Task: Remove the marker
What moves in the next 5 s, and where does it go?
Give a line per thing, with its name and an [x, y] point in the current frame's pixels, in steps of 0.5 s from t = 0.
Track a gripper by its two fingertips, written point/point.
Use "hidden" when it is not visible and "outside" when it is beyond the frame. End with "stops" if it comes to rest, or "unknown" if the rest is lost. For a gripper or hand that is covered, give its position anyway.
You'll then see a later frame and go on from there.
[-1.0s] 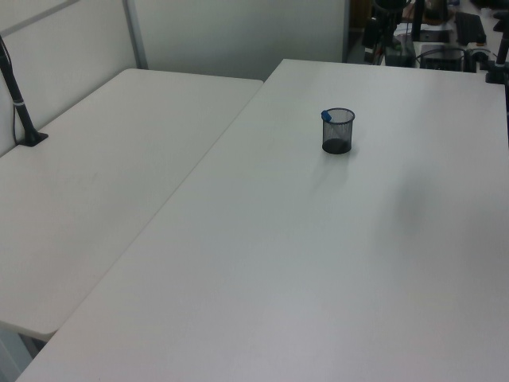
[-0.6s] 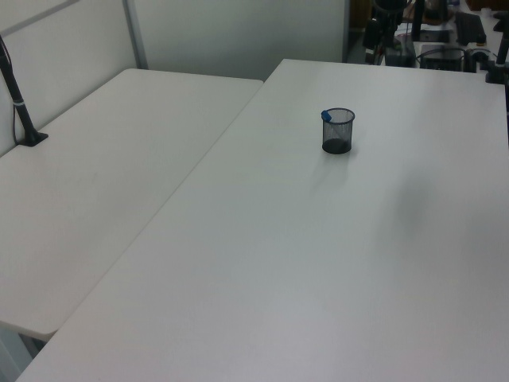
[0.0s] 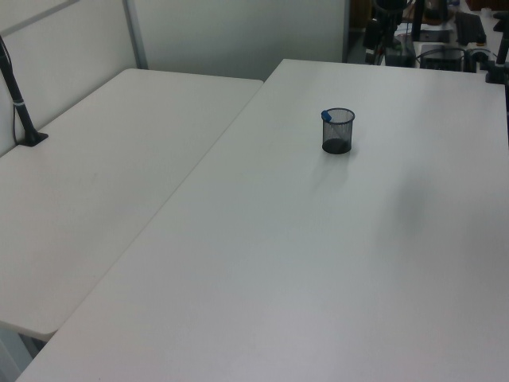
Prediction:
blue and white marker: [336, 131] [336, 131] [336, 131] [336, 131] [335, 131] [334, 129] [335, 115] [348, 89] [369, 94] [378, 159] [374, 194]
gripper: [386, 46]/[370, 62] [373, 56]/[371, 76] [333, 72]/[331, 95] [323, 96]/[322, 118] [323, 109]/[322, 125] [319, 115]/[319, 119] [318, 111]/[317, 115] [333, 66]/[332, 71] [350, 69]/[348, 73] [360, 150]/[356, 154] [354, 184]/[349, 187]

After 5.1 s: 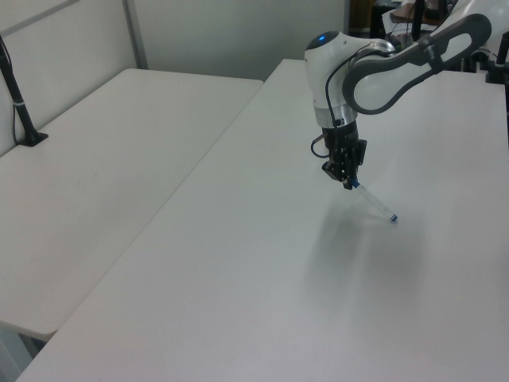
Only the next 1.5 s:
blue and white marker: [372, 200] [355, 222] [336, 238] [327, 247]
gripper: [353, 186]/[349, 189] [358, 177]/[338, 195] [362, 143]/[337, 161] [387, 74]/[366, 90]

